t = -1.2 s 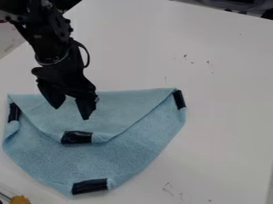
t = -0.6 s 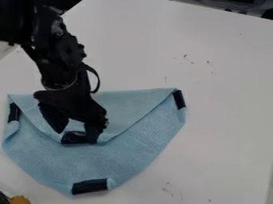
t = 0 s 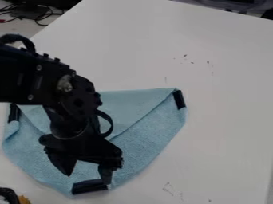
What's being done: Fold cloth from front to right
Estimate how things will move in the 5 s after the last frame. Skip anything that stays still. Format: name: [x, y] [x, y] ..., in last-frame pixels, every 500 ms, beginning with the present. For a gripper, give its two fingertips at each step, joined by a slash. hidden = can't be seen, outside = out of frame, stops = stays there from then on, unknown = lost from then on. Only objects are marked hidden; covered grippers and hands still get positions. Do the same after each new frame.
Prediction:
light blue cloth: [92, 135] [92, 135] [92, 135] [92, 136] [91, 136] [88, 135] [89, 127] [93, 120] [98, 112] [100, 109] [100, 109]
black robot gripper: [69, 176]/[107, 184] [75, 189]/[114, 196] [77, 198]/[117, 202] [80, 197]/[112, 201] [87, 192]/[107, 194] [96, 180]/[106, 181] [97, 154]/[106, 156] [102, 134]/[110, 135] [107, 113]/[114, 114] [107, 93]/[120, 99] [105, 75]/[129, 86]

